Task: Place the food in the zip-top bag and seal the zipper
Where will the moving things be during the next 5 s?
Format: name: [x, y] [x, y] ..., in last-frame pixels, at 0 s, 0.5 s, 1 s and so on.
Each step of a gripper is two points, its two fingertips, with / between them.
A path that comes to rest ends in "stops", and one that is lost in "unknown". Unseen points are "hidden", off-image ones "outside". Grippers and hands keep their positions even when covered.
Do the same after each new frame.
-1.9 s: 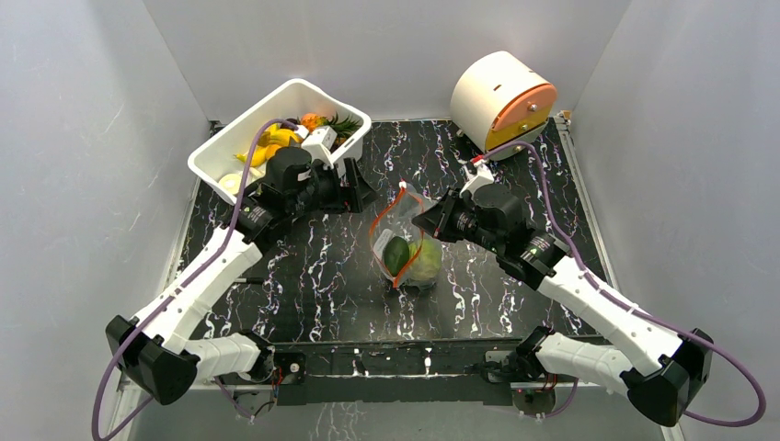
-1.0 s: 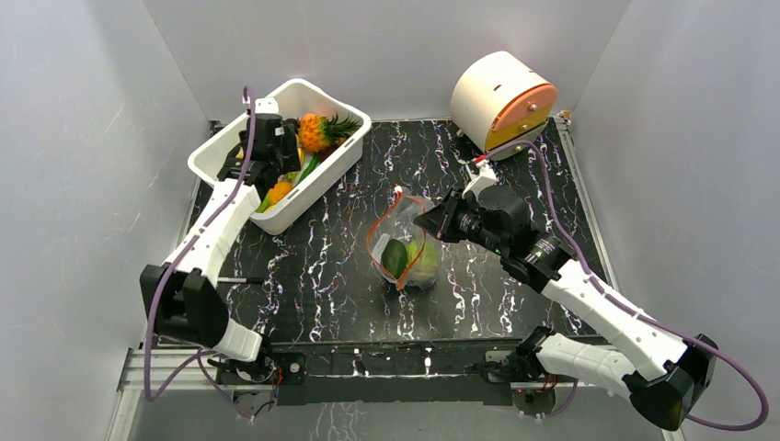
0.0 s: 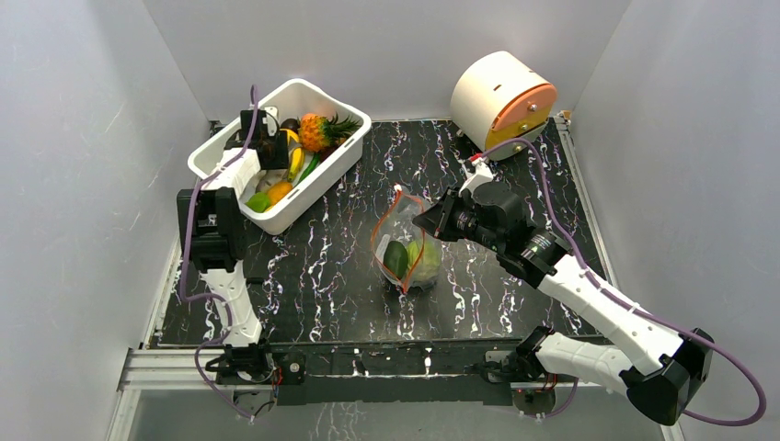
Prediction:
robot's left gripper: [270, 164]/[285, 163] [276, 165]/[288, 165] [280, 163]/[281, 163] [275, 150]/[290, 149] [271, 156]/[287, 157] [279, 158]/[279, 158] [266, 152]/[273, 152] [257, 159]/[281, 163] [261, 163]/[282, 168] [272, 164]/[282, 166] [267, 151]/[278, 151]

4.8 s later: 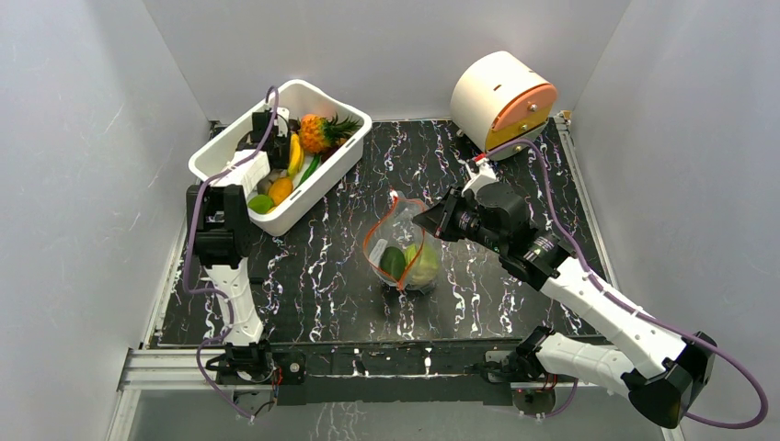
clear zip-top bag with orange zipper: [403, 244] [404, 244] [406, 245] [403, 246] [394, 250] [393, 252] [393, 252] [394, 253] [392, 254] [391, 255] [393, 246]
grey toy fish: [268, 174] [265, 160] [277, 148] [312, 169] [343, 183] [359, 201] [372, 221] [386, 241] [388, 251] stops
dark green avocado: [392, 263] [393, 264] [395, 264] [392, 265] [381, 270] [379, 272] [380, 272] [380, 273] [380, 273] [380, 274] [383, 267]
robot's left gripper: [271, 160]/[281, 161] [266, 148]/[277, 147] [278, 140]/[289, 138] [320, 159]/[325, 159] [353, 174]/[354, 179] [375, 207]/[375, 217] [389, 218]/[388, 230] [393, 231]/[393, 242] [380, 212]/[386, 242] [367, 216]/[378, 240] [372, 235]/[374, 238]

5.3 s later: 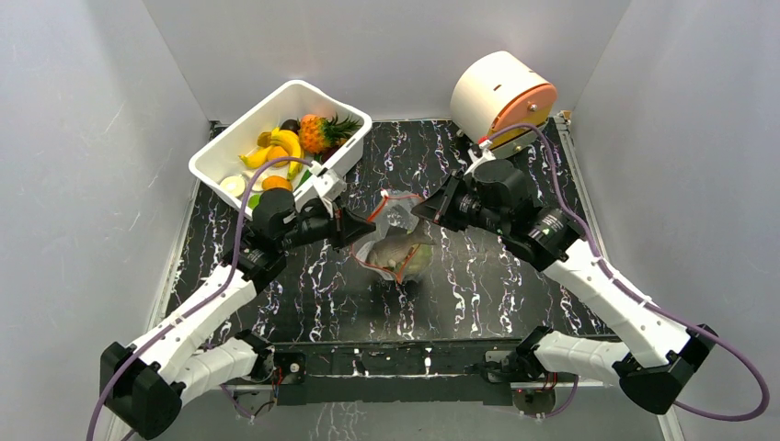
grey toy fish: [395, 249] [398, 251] [400, 253] [401, 254] [398, 252] [396, 250] [393, 248] [396, 240] [402, 230] [406, 222] [406, 225]
robot's left gripper: [377, 228]/[377, 228] [381, 235]/[381, 235] [382, 234]/[382, 234] [384, 230]/[384, 230] [385, 227]/[385, 227] [387, 230]/[387, 230] [389, 231]/[389, 231] [388, 226]/[388, 226] [395, 220]/[395, 220] stops
robot's right gripper: [414, 210]/[414, 210] [412, 205]/[417, 207] [425, 212]/[442, 216] [426, 242]/[440, 245] [430, 243]/[430, 243] [419, 231]/[419, 231] [408, 223]/[408, 223] [426, 206]/[426, 206] [420, 201]/[420, 201] [418, 205]/[418, 205] [407, 234]/[410, 232]

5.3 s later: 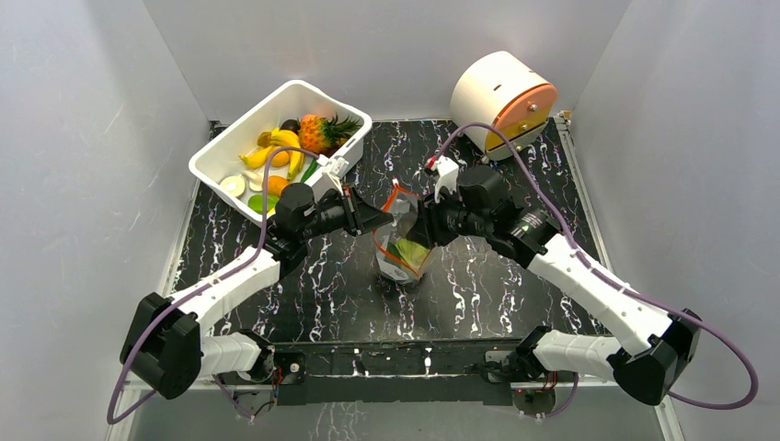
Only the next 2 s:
grey toy fish: [406, 227] [410, 226] [412, 225] [417, 225] [422, 224]
robot's left gripper: [394, 219]/[394, 219] [392, 220]/[392, 220] [392, 220]/[392, 220] [389, 206]/[389, 206] [385, 202]/[395, 208]
robot's right gripper: [408, 235]/[414, 231] [421, 213]/[433, 211] [436, 222]/[440, 222] [448, 204]/[448, 204] [445, 223]/[445, 223]

